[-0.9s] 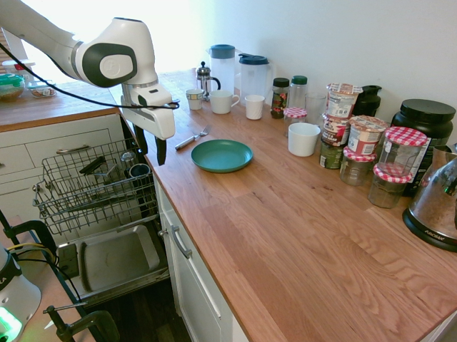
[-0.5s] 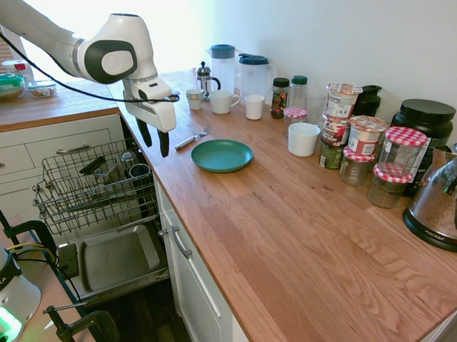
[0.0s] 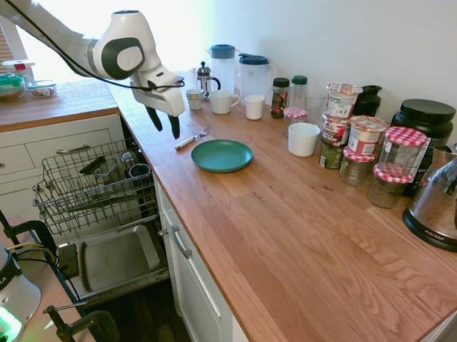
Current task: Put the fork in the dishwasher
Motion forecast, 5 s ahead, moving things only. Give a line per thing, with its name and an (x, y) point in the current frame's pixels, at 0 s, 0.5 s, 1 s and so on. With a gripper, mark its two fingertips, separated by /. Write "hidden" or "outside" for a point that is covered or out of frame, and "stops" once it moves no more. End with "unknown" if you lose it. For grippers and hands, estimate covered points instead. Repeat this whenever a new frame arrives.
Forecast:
silver fork with light handle: (193, 138) (193, 138) (193, 138) (193, 138) (193, 138) (193, 138) (194, 136) (176, 129) (137, 121) (113, 134) (89, 146)
gripper: (179, 137)/(163, 130) (195, 131)/(178, 126) (203, 136)/(185, 132) (202, 138)/(184, 134) (202, 140)/(185, 136) (198, 139)/(189, 137) (197, 139)/(194, 138) (191, 128)/(190, 128) (135, 120)/(134, 120) (104, 129)/(104, 129) (92, 146)/(92, 146)

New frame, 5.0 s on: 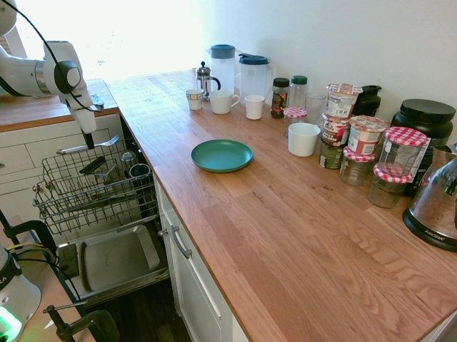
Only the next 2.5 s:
silver fork with light handle: (89, 146) (87, 173) (93, 186) (98, 196) (99, 201) (100, 204)
gripper: (92, 146)/(92, 146) (87, 174)/(87, 173) (92, 187)/(92, 187) (98, 194)/(98, 194) (100, 195)/(99, 194) (102, 188)/(98, 182)

